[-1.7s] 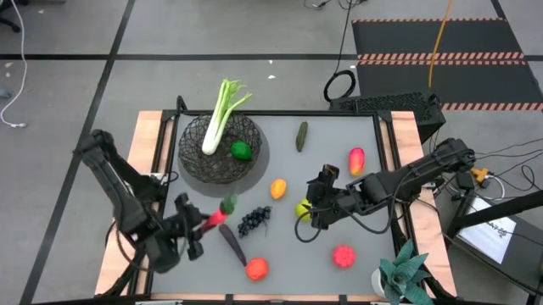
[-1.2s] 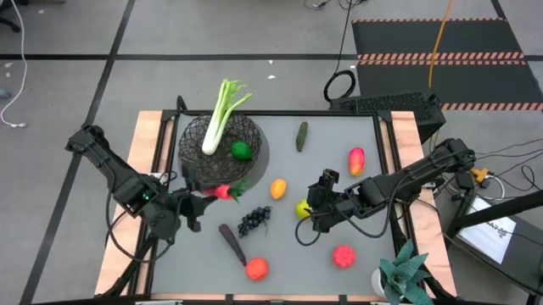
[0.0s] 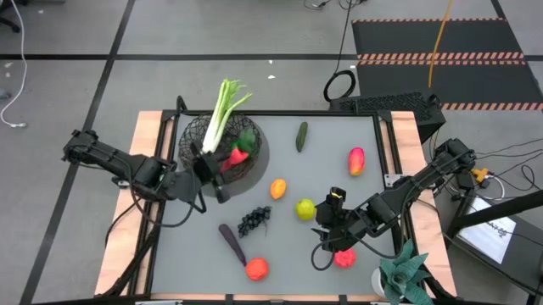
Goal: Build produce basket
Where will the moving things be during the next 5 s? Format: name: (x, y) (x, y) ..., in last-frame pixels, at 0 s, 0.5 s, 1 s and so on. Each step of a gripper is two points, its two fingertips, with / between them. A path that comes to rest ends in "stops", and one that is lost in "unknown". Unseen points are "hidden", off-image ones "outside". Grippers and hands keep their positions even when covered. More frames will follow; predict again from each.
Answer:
red radish with green leaves: (238, 155) (237, 146) (225, 125) (223, 122) (228, 144) (226, 146) stops
dark green cucumber: (301, 136) (301, 136) (301, 136) (301, 136) (301, 136) (301, 136) (302, 136) (303, 135) (298, 133) (290, 138) (287, 163)
robot's left gripper: (235, 155)/(239, 162) (236, 150)/(240, 158) (220, 125)/(226, 130) (218, 120)/(225, 124) (219, 118)/(231, 126) (211, 130)/(219, 138) (212, 138)/(217, 145) stops
robot's right gripper: (312, 228)/(315, 208) (312, 228)/(315, 208) (312, 228)/(315, 208) (310, 220)/(314, 200) (304, 192)/(313, 175) (291, 154)/(303, 143) (298, 140)/(311, 134) (297, 141)/(310, 135) (299, 141)/(304, 139) (292, 144)/(294, 141) (294, 171)/(294, 168)

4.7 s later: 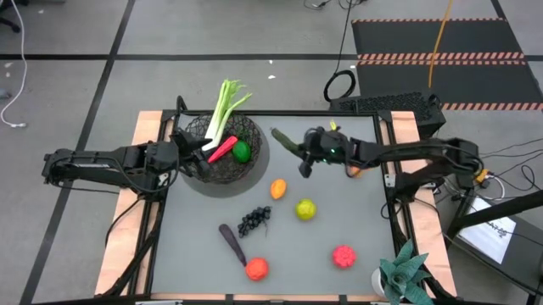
dark green cucumber: (286, 141) (288, 178) (287, 171) (286, 164) (285, 162) (284, 169) (283, 175) (278, 176) (268, 173) (228, 153) (214, 150)
robot's left gripper: (213, 140)/(218, 147) (213, 140)/(218, 147) (213, 140)/(219, 147) (213, 140)/(219, 147) (217, 144)/(222, 151) (251, 161)/(254, 178) (275, 170)/(276, 188) (283, 175)/(283, 186) (275, 173)/(276, 182) (231, 148)/(234, 155) (219, 145)/(223, 150)
robot's right gripper: (291, 150)/(292, 147) (297, 180)/(297, 177) (295, 179)/(294, 175) (291, 173)/(291, 170) (290, 172)/(290, 169) (290, 175)/(290, 172) (289, 181)/(289, 177) (285, 183)/(285, 179) (287, 189)/(286, 176) (290, 193)/(288, 176) (289, 192)/(288, 176)

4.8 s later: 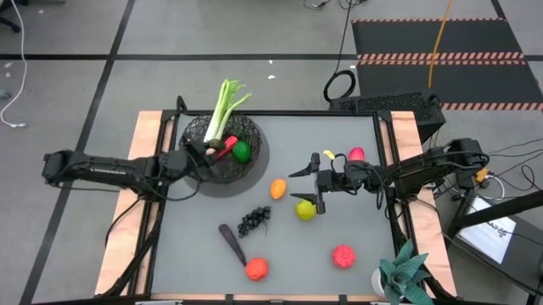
dark green cucumber: (214, 146) (214, 157) (215, 166) stops
yellow-green apple: (305, 209) (305, 209) (305, 209) (305, 209) (305, 209) (305, 209) (305, 209) (306, 206) (301, 197) (296, 184) (294, 174)
robot's left gripper: (219, 142)/(223, 147) (217, 146)/(221, 151) (212, 141)/(222, 151) (210, 138)/(218, 148) (215, 134)/(223, 145) (216, 129)/(224, 141) (215, 123)/(224, 135) (220, 123)/(229, 135) (222, 130)/(230, 142) (226, 156)/(231, 169) (224, 177)/(227, 191)
robot's right gripper: (290, 193)/(288, 176) (289, 191)/(289, 174) (289, 189)/(289, 172) (291, 193)/(292, 179) (298, 208)/(300, 191) (301, 214)/(304, 195) (300, 212)/(306, 194) (301, 212)/(306, 198) (295, 205)/(297, 186) (291, 195)/(291, 177) (289, 184)/(293, 163)

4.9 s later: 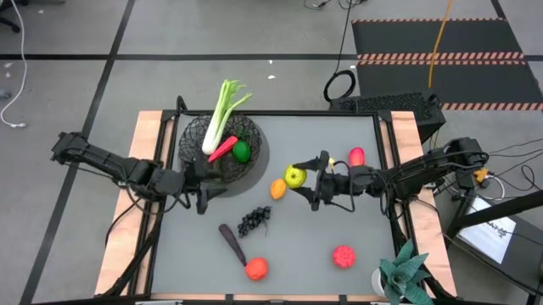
yellow-green apple: (294, 176) (294, 165) (294, 171) (294, 177) (294, 182) (285, 147) (263, 150) (241, 152) (227, 153) stops
robot's left gripper: (225, 176)/(228, 189) (226, 171)/(229, 186) (227, 165)/(231, 181) (227, 166)/(230, 181) (227, 166)/(230, 181) (224, 159)/(229, 174) (216, 151)/(221, 166) (215, 151)/(221, 166) (215, 152)/(221, 166) (217, 153)/(222, 168) (233, 155)/(239, 170)
robot's right gripper: (289, 186)/(292, 166) (289, 171)/(293, 155) (289, 173)/(293, 157) (289, 189)/(292, 168) (290, 191)/(293, 169) (279, 151)/(287, 137) (236, 146)/(244, 132) (234, 157)/(242, 142) (239, 161)/(247, 141) (281, 185)/(289, 163) (311, 174)/(322, 155)

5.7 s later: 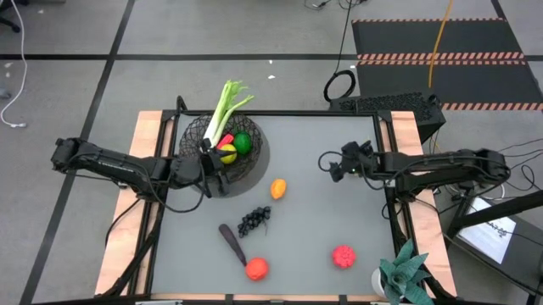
red-orange mango: hidden hidden (356, 161) (356, 161) hidden (332, 158) (316, 158) (311, 170) (310, 178) (310, 170) (311, 154)
robot's right gripper: (330, 162)/(346, 152) (344, 161)/(362, 153) (355, 162)/(374, 155) (351, 163)/(370, 156) (348, 165)/(363, 158) (333, 164)/(343, 157) (309, 166)/(315, 154) (306, 179)/(308, 163) (307, 185)/(307, 168) (305, 179)/(307, 162) (305, 164)/(309, 152)

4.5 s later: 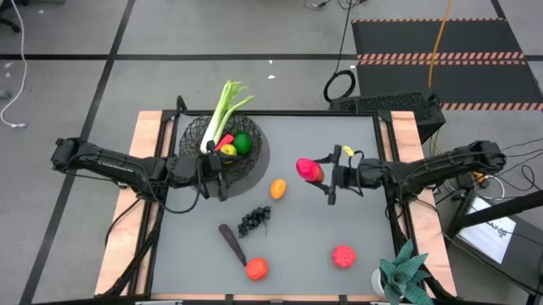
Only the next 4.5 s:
red-orange mango: (310, 170) (311, 154) (300, 165) (289, 177) (286, 180) (285, 181) (263, 170) (231, 152) (223, 148) (235, 161)
robot's left gripper: (242, 158)/(246, 173) (243, 157)/(247, 172) (247, 165)/(248, 184) (261, 164)/(263, 190) (280, 166)/(282, 191) (288, 173)/(290, 190) (275, 165)/(278, 183) (219, 133)/(230, 147) (228, 137)/(238, 150) (230, 139)/(240, 154)
robot's right gripper: (305, 179)/(307, 162) (305, 164)/(309, 152) (292, 173)/(294, 158) (283, 187)/(284, 170) (282, 190)/(282, 172) (281, 191)/(282, 173) (283, 193)/(283, 171) (290, 188)/(292, 166) stops

